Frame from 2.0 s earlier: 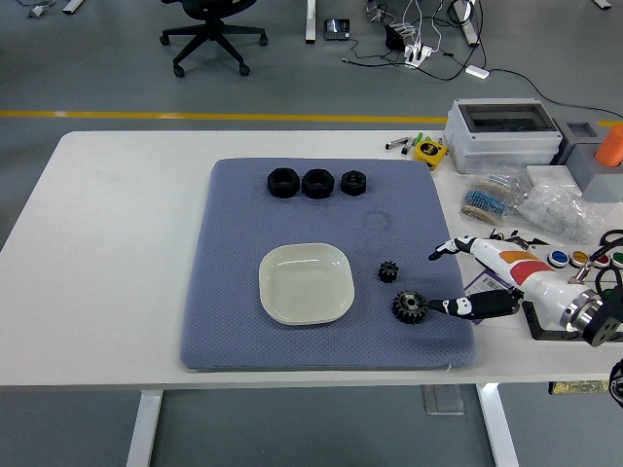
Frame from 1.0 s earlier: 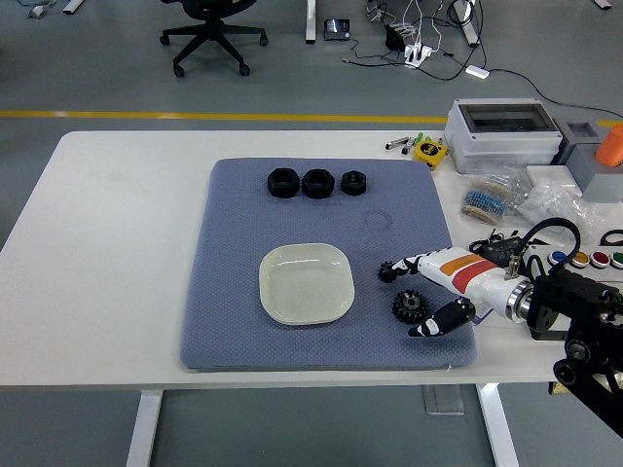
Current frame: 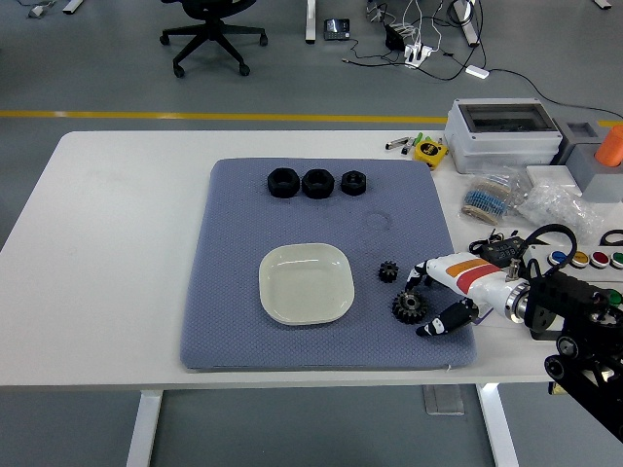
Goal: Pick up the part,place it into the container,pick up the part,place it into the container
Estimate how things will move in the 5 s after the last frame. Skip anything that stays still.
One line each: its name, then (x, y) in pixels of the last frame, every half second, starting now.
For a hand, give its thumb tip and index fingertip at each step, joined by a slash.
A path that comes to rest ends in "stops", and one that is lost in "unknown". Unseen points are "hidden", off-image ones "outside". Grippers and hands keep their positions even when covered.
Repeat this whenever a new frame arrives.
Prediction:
large black gear: (410, 307) (409, 306) (405, 302) (400, 291) (374, 274) (324, 269) (316, 301) (321, 303) stops
white and black robot hand: (418, 332)/(407, 290) (412, 324)/(409, 289) (408, 320)/(406, 285) (402, 309)/(403, 274) (377, 293)/(377, 256) (326, 287)/(324, 249) (314, 306)/(316, 267) (344, 283)/(346, 238) (371, 283)/(377, 239) (382, 289)/(392, 255) (381, 286)/(394, 262)

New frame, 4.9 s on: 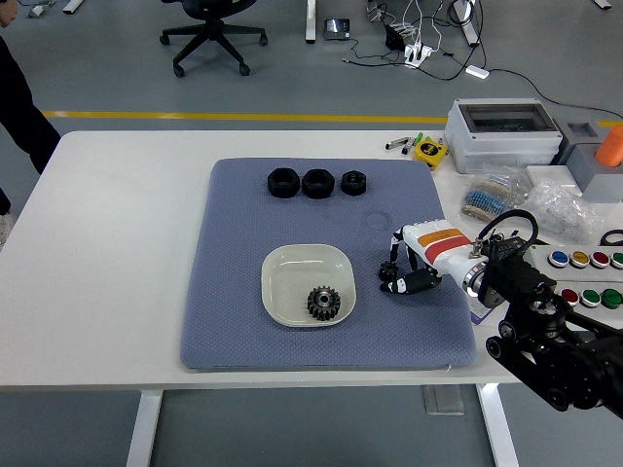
small black gear: (388, 271) (388, 271) (388, 271) (387, 267) (369, 256) (335, 261) (321, 286) (323, 293) stops
white and black robot hand: (382, 287)/(393, 262) (381, 284)/(395, 264) (378, 280)/(396, 265) (375, 275)/(397, 262) (355, 264)/(379, 251) (321, 270)/(345, 255) (309, 298)/(331, 281) (313, 307)/(334, 288) (316, 306)/(335, 286) (317, 307)/(334, 287) (324, 314)/(339, 290)

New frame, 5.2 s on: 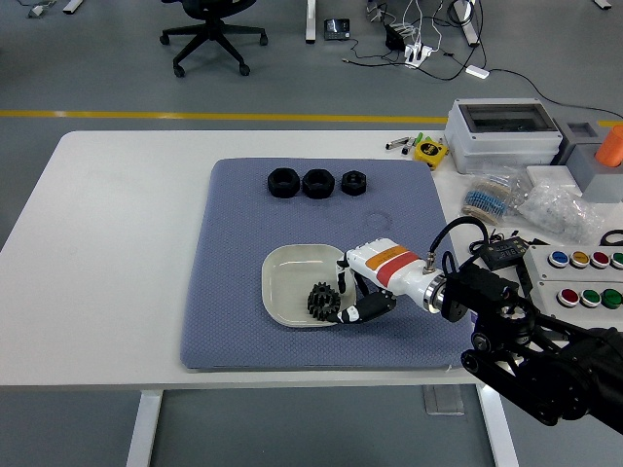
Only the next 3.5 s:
white and black robot hand: (328, 318)/(343, 291) (344, 284)/(365, 261) (375, 240)/(392, 220) (425, 219)/(425, 204) (455, 215)/(446, 209) (468, 214)/(456, 209) (475, 217)/(462, 212) (481, 219)/(465, 216)

